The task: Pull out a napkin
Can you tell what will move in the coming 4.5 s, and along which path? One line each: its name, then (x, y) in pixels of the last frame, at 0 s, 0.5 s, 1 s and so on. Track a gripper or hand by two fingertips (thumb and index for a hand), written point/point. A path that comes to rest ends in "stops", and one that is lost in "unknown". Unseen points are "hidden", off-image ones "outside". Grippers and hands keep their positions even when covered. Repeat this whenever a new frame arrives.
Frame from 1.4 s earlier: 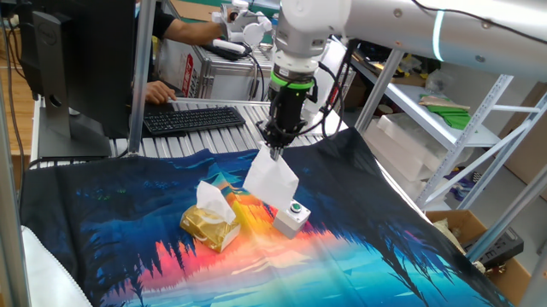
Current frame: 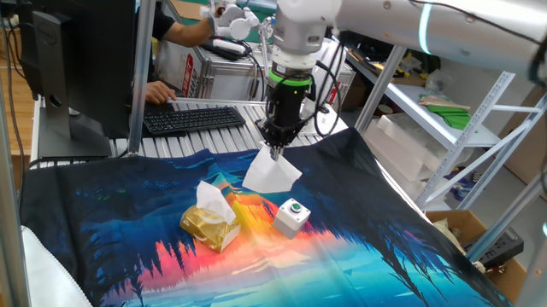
white napkin: (271, 172) (271, 172) (271, 171) (272, 171) (279, 176) (281, 188) (274, 211) (272, 220) stops
hand on the left: (168, 91)/(176, 99) (168, 91)/(176, 99) (168, 91)/(176, 99) (168, 91)/(176, 99) (168, 91)/(176, 99) (168, 91)/(176, 99) (168, 91)/(176, 99) (171, 90)/(178, 98) (176, 87)/(181, 95) (182, 84)/(185, 93)
hand on the right: (221, 9)/(231, 15) (225, 14)/(234, 20) (228, 19)/(237, 25) (230, 22)/(239, 28) (232, 23)/(240, 29) (232, 23)/(240, 27) (232, 21)/(237, 19) stops
gripper: (274, 159)/(274, 159) (275, 159)/(275, 159) (274, 158)/(274, 158) (280, 160)/(280, 160) (284, 164)/(284, 164) (283, 163)/(283, 163) (276, 163)/(288, 161) (269, 162)/(297, 159) (264, 158)/(302, 156) (268, 160)/(298, 162)

